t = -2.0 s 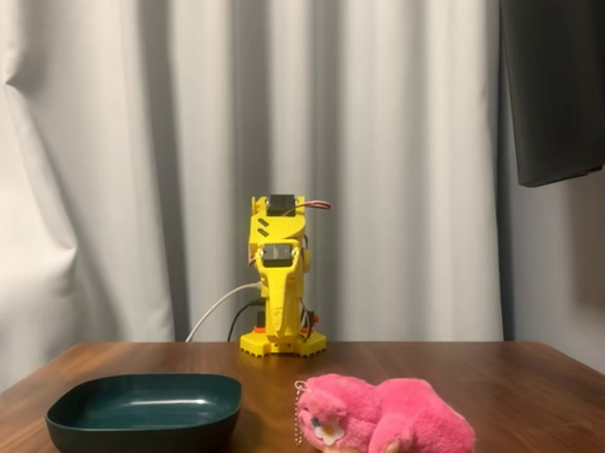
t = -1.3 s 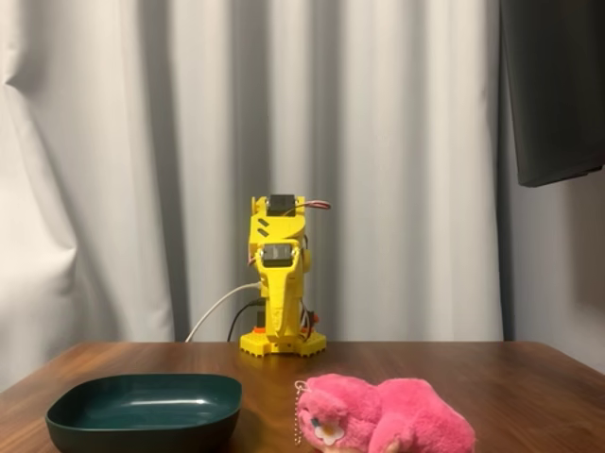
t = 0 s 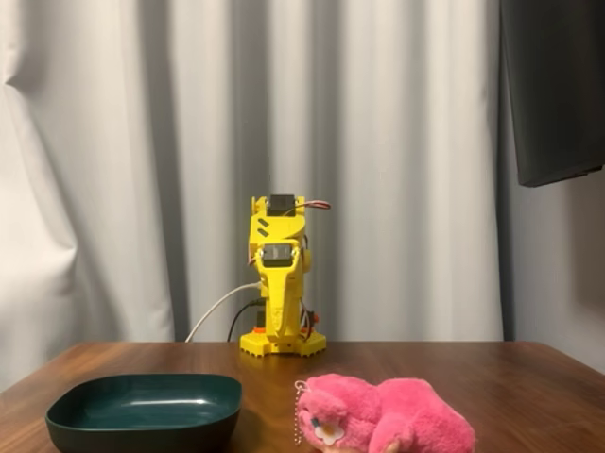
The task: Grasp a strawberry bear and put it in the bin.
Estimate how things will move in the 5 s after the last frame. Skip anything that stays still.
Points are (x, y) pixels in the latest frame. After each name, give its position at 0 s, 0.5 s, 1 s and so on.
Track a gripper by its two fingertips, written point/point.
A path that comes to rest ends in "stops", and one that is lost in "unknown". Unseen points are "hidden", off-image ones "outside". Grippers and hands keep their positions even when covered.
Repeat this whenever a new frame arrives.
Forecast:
pink plush bear: (384, 418) (384, 418) (384, 418) (384, 418) (384, 418) (385, 419) (386, 419) (383, 419) (381, 415) (382, 385) (358, 321)
yellow gripper: (277, 338)/(279, 336) (277, 338)/(279, 336) (261, 277)/(266, 280) (347, 306)/(339, 305) (391, 354)/(378, 358) (361, 383)/(354, 381) (364, 394)/(352, 388) (390, 403)/(371, 395) (365, 411)/(356, 403) (363, 376)/(358, 375) (339, 310)/(336, 312)

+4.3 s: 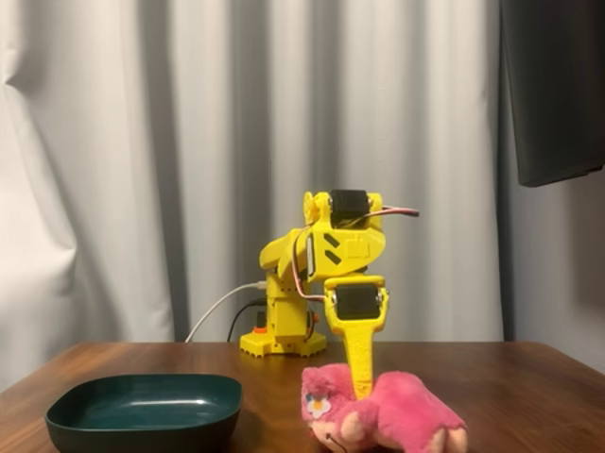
pink plush bear: (383, 411) (381, 345) (288, 286) (199, 276) (166, 285) (145, 295) (141, 305) (134, 355) (128, 395) stops
yellow gripper: (363, 402)/(357, 401) (363, 336)/(358, 337) (266, 271)/(271, 277) (181, 256)/(195, 265) (149, 265)/(171, 271) (129, 276)/(158, 278) (131, 272)/(160, 274) (156, 252)/(175, 254) (194, 236)/(203, 238) (282, 235)/(283, 237) (284, 315)/(284, 313)

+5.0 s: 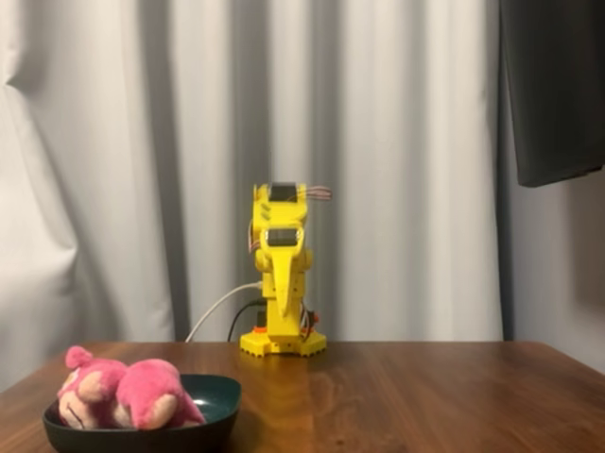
yellow gripper: (284, 315)/(284, 313) (284, 336)/(284, 334) stops

